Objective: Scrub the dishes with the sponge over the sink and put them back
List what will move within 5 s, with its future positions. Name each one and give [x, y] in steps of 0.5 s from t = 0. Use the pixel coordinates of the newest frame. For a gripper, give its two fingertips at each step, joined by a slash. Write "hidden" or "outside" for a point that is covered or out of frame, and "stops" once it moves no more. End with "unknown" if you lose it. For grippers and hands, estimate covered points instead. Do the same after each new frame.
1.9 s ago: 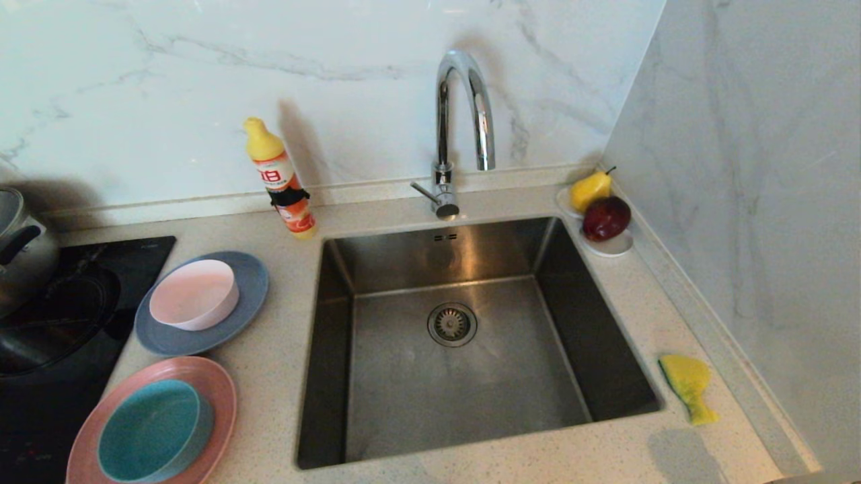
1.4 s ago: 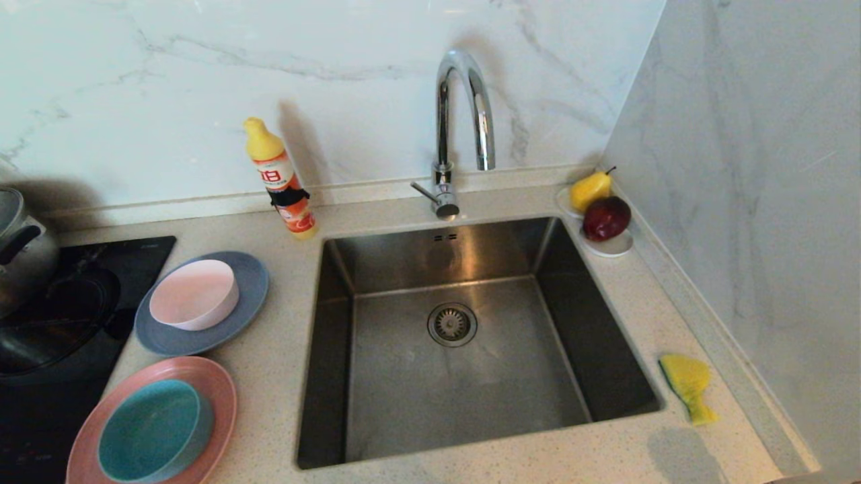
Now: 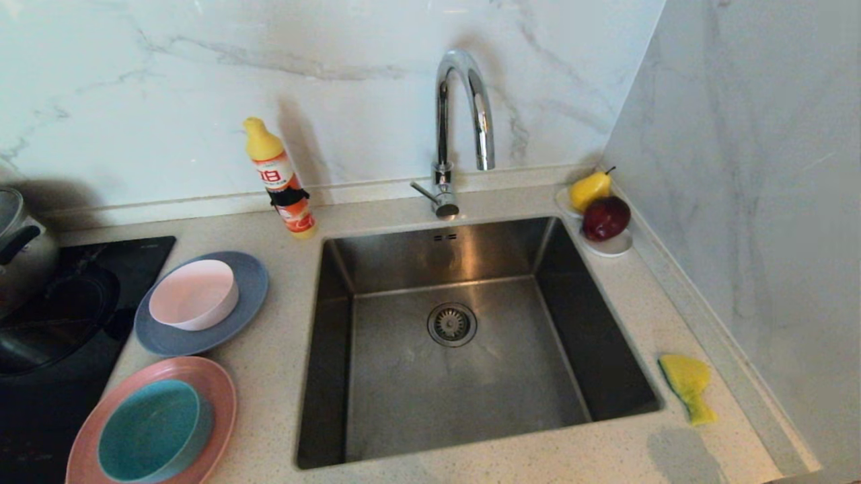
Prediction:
pink bowl: [194, 294] [194, 294] [194, 294] [194, 294] hidden hidden [192, 296] [194, 296] [200, 296] [208, 297] [212, 297]
robot's left gripper: outside [207, 233]/[208, 233] [229, 243]/[267, 241] [231, 240]/[284, 237] [239, 219]/[296, 216] [248, 207]/[303, 202] [263, 197]/[317, 192] [269, 193]/[322, 187] [269, 189]/[322, 183] [272, 190]/[317, 184] [281, 187]/[307, 184]

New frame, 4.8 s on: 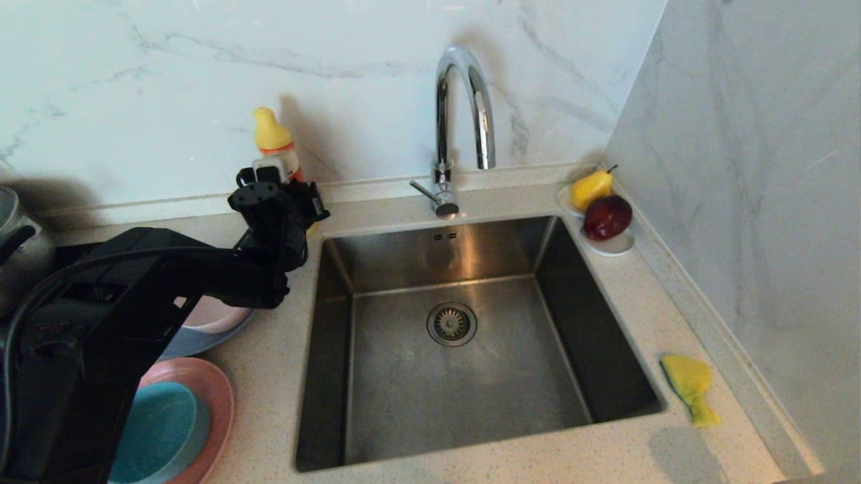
yellow dish soap bottle: [285, 173] [274, 157] [231, 109] [195, 64] [203, 38] [241, 23] [294, 15] [450, 43] [626, 81] [710, 159] [714, 236]
robot's left gripper: [280, 188]/[308, 185] [274, 179]/[301, 175] [234, 137]/[266, 132] [198, 100]/[240, 99] [210, 78]/[261, 92] [234, 46]/[292, 83] outside/[375, 41] outside/[509, 43] [584, 34]/[622, 94] [630, 121]/[659, 175] [635, 207]/[654, 254]

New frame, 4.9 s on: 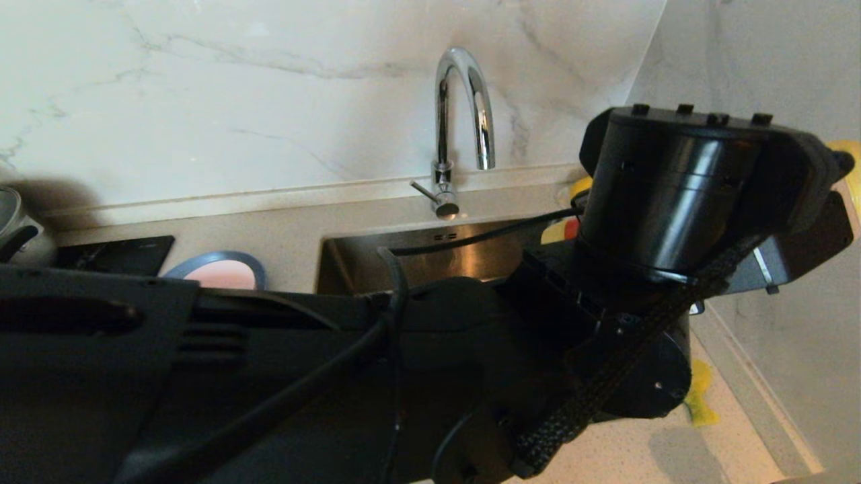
yellow dish soap bottle: [720, 214] [696, 296] [659, 336] [636, 361] [628, 378] [617, 391] [615, 402] [610, 401] [613, 390] [616, 379] [616, 373]
robot's left gripper: [633, 189]/[654, 237] [617, 263]/[630, 306] [595, 296]/[602, 335] [582, 320]/[584, 356] [581, 333]/[579, 366] [577, 348]/[573, 380] [579, 359]/[573, 390] [574, 359]/[567, 389] [576, 339]/[570, 369] stops

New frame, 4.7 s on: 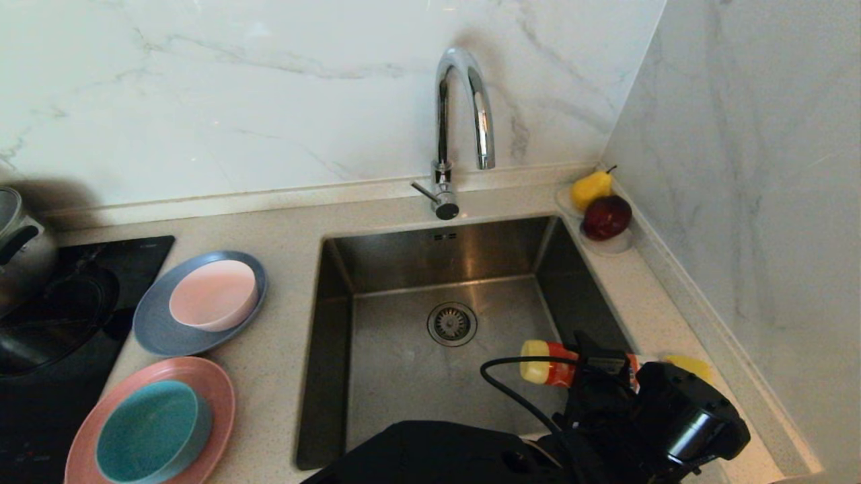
yellow dish soap bottle: [618, 375] [616, 373] [614, 370] [613, 368] [613, 368] [613, 368] [617, 355] [643, 313] [697, 232] [730, 175] hidden
robot's left gripper: [576, 332]/[569, 361] [575, 333]/[567, 362] [571, 329]/[564, 358] [572, 327]/[565, 356] [572, 328]/[565, 357] [571, 328]/[564, 356] [573, 321]/[568, 350] [582, 288]/[593, 317] [612, 228]/[644, 257] [635, 134]/[684, 164] outside

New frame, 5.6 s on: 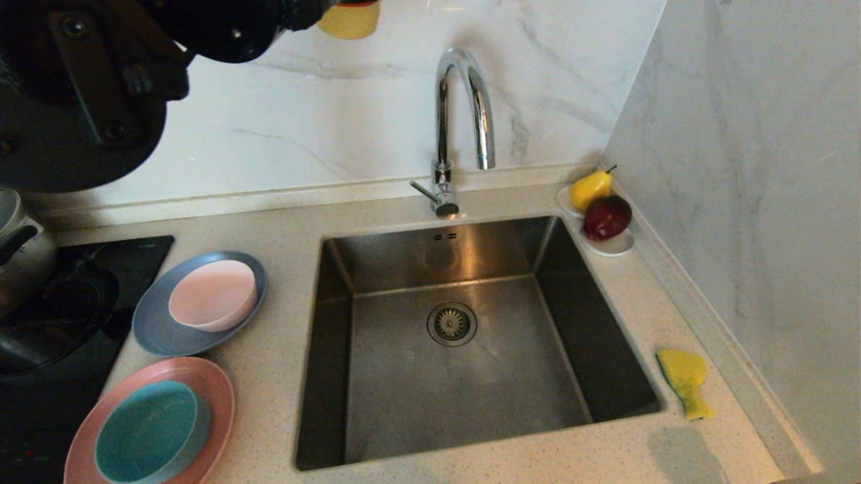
yellow dish soap bottle: [352, 0] [212, 2] [124, 24] [140, 105] [191, 147] [237, 165] [262, 173] [266, 177] [269, 180] [269, 179] [265, 163]
robot's left gripper: outside outside [117, 56]/[169, 53] [127, 150]/[170, 142] [184, 191]/[218, 182] [229, 200]/[259, 191] [242, 199]/[270, 190] [246, 200]/[272, 189] [252, 203]/[277, 192] [250, 203]/[275, 191] [243, 185]/[269, 174]

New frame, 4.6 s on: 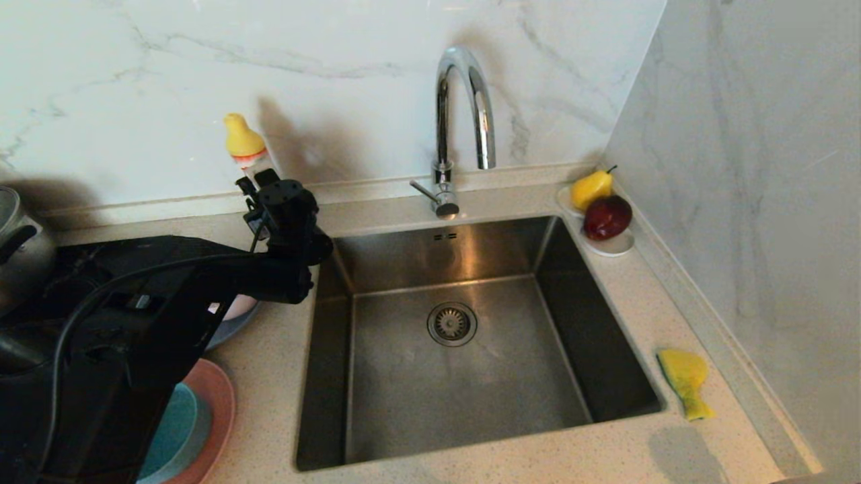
yellow dish soap bottle: [269, 179] [264, 159] [269, 164] [274, 171] [277, 178] [271, 183] stops
robot's left gripper: [250, 201]/[275, 190] [244, 183]/[271, 172] [260, 192]/[286, 181] [259, 196]/[284, 186] [254, 198]/[289, 184] [245, 194]/[290, 174] [205, 144]/[263, 120] [131, 85]/[210, 58] [56, 30]/[108, 22] [61, 108]/[62, 108] outside

